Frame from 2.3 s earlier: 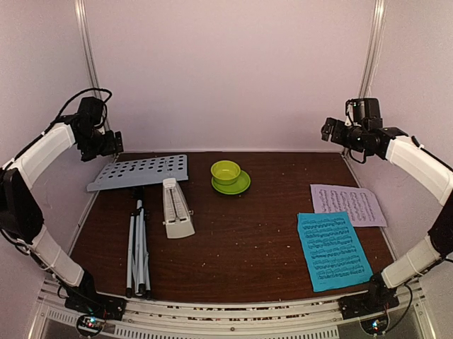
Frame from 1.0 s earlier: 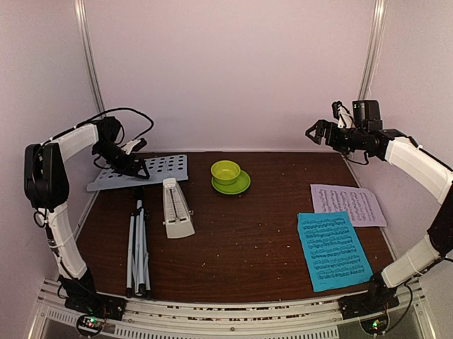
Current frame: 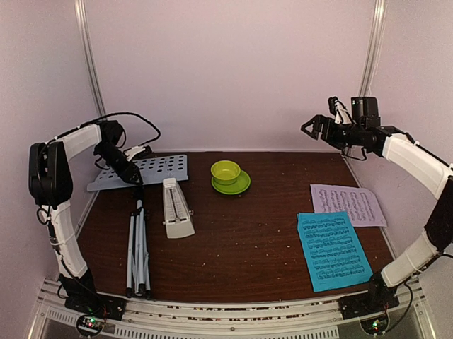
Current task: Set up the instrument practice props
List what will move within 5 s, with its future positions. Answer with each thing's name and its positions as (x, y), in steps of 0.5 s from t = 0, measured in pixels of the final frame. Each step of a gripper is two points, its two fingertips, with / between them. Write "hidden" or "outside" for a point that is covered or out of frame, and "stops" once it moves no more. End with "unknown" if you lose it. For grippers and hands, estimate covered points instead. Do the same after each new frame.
white perforated music stand: (139, 205) (139, 205) (139, 205) (139, 205) (140, 204) (144, 197) (141, 179) (148, 157) (179, 134) (217, 123) (251, 120)
robot's left gripper: (138, 181)/(142, 185) (138, 184)/(142, 189) (135, 160)/(140, 169) (134, 176)/(139, 184) (135, 186)/(136, 188) (133, 178)/(133, 178) (122, 158)/(122, 158) (134, 136)/(134, 136) (164, 126)/(164, 126) (194, 115)/(194, 116) (228, 121)/(228, 121)
robot's right gripper: (303, 128)/(321, 136) (300, 126)/(318, 136) (299, 122)/(316, 132) (298, 122)/(313, 133) (297, 123)/(312, 134) (295, 122)/(308, 135) (294, 124)/(305, 137) (295, 124)/(306, 137) (314, 118)/(328, 124) (291, 130)/(299, 137) (265, 132)/(266, 137)

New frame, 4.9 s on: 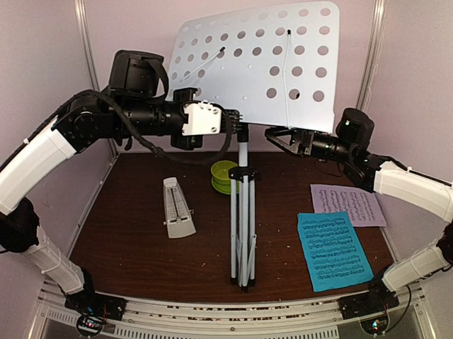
white perforated music stand: (248, 117) (262, 124) (261, 122) (263, 121) (279, 102) (298, 75) (308, 46) (306, 45) (300, 45) (295, 47) (293, 51)
robot's left gripper: (226, 119)/(226, 119) (239, 126)/(239, 126) (239, 124)/(239, 124) (232, 86)/(235, 112) (171, 53)/(201, 88) (186, 102)/(217, 122) (225, 121)/(253, 139) (247, 120)/(269, 135) (251, 123)/(275, 139) (257, 128)/(273, 140) (265, 141)/(269, 146)
robot's right gripper: (267, 132)/(268, 137) (250, 145)/(249, 147) (241, 147)/(241, 148) (243, 139)/(243, 140) (270, 108)/(272, 111) (285, 80)/(286, 83) (297, 44)/(297, 46) (294, 44)/(294, 46) (288, 45)/(289, 47) (282, 47)/(282, 49) (279, 53)/(279, 55)

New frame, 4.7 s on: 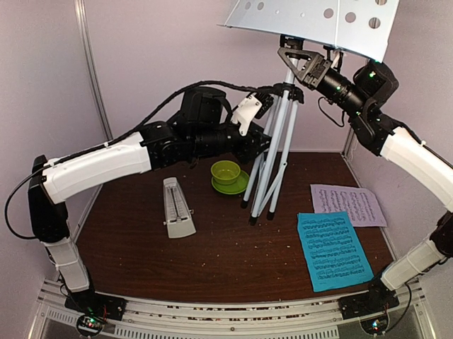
white perforated music stand: (294, 48) (292, 54) (294, 65) (285, 70) (275, 77) (266, 84) (260, 92) (260, 97) (260, 97) (254, 93) (253, 93)
robot's left gripper: (264, 133)/(272, 142) (258, 148)/(261, 153) (243, 149)/(245, 154) (237, 143)/(239, 147) (226, 146)/(228, 149) (225, 153)/(228, 155) (224, 162)/(227, 164) (224, 164)/(227, 166) (223, 165)/(225, 167) (203, 165)/(215, 175) (207, 159)/(222, 175)
robot's right gripper: (281, 49)/(282, 51) (279, 55)/(280, 57) (281, 59)/(282, 60) (274, 59)/(275, 59) (250, 65)/(251, 64) (243, 79)/(244, 76) (245, 92)/(246, 90) (246, 94)/(247, 92) (253, 103)/(255, 101) (264, 130)/(267, 128) (273, 154)/(279, 153)

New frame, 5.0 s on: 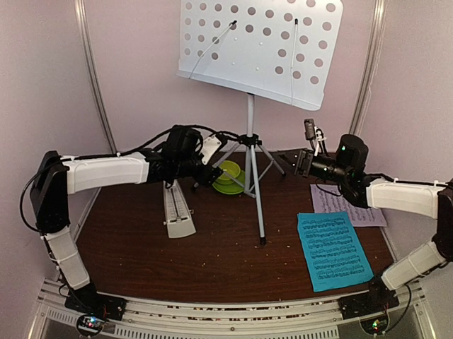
white perforated music stand: (253, 93) (253, 93) (255, 96) (263, 102) (264, 102) (261, 102) (254, 99) (246, 96) stops
white metronome: (178, 210) (178, 210) (178, 210) (178, 210) (178, 210) (177, 211) (172, 214) (169, 217) stops
robot's left gripper: (206, 158)/(221, 174) (220, 153)/(231, 168) (223, 164)/(231, 176) (230, 176)/(235, 185) (230, 177)/(234, 184) (228, 180)/(230, 183) (223, 181)/(225, 184) (217, 180)/(220, 182) (217, 181)/(222, 185) (214, 185)/(225, 194) (216, 186)/(226, 196)
robot's right gripper: (274, 155)/(279, 154) (273, 173)/(282, 171) (276, 177)/(287, 175) (275, 180)/(286, 179) (269, 190)/(281, 188) (268, 190)/(274, 188) (264, 185)/(267, 184) (258, 180)/(261, 179) (260, 178)/(271, 174) (299, 174)/(313, 177) (337, 214)/(350, 222)

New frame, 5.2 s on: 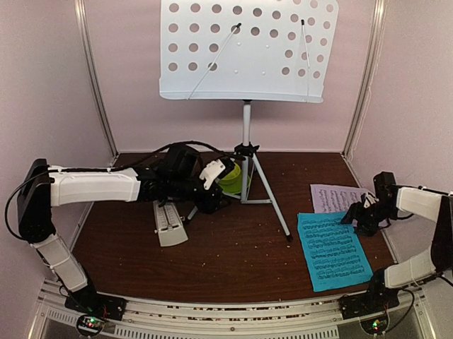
blue music sheet: (333, 250) (332, 250) (329, 252) (325, 254) (323, 254) (321, 254) (319, 254) (314, 252) (306, 246) (304, 254) (306, 249)
robot's left gripper: (222, 192)/(230, 203) (235, 202)/(242, 214) (239, 208)/(245, 220) (239, 208)/(245, 220) (244, 211)/(249, 224) (256, 212)/(262, 225) (256, 212)/(262, 225) (256, 212)/(262, 225) (260, 205)/(266, 219) (253, 214)/(260, 228) (250, 209)/(257, 222)
robot's right gripper: (341, 221)/(354, 231) (345, 222)/(357, 231) (336, 220)/(341, 227) (333, 222)/(340, 231) (329, 223)/(336, 232) (324, 220)/(332, 233) (317, 212)/(325, 230) (310, 208)/(320, 226) (310, 203)/(318, 220) (292, 199)/(298, 215) (311, 207)/(316, 210)

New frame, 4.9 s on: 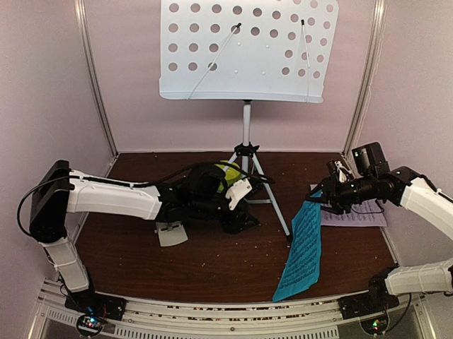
blue music sheet: (302, 251) (316, 242) (312, 191) (303, 179) (301, 173) (301, 172) (299, 192) (292, 206) (287, 209) (283, 196) (272, 170)
robot's left gripper: (251, 209)/(258, 223) (247, 203)/(255, 217) (240, 177)/(249, 195) (235, 177)/(244, 205) (238, 176)/(245, 204) (239, 172)/(247, 200) (225, 159)/(234, 188) (237, 149)/(244, 178) (254, 166)/(258, 179) (249, 167)/(249, 167) (233, 147)/(233, 147)
robot's right gripper: (306, 199)/(313, 205) (315, 207)/(315, 207) (324, 168)/(324, 168) (334, 150)/(333, 150) (333, 142)/(333, 142) (331, 140)/(331, 140) (316, 166)/(316, 165) (301, 187)/(301, 187) (287, 186)/(287, 186) (293, 196)/(295, 183) (313, 195)/(316, 187)

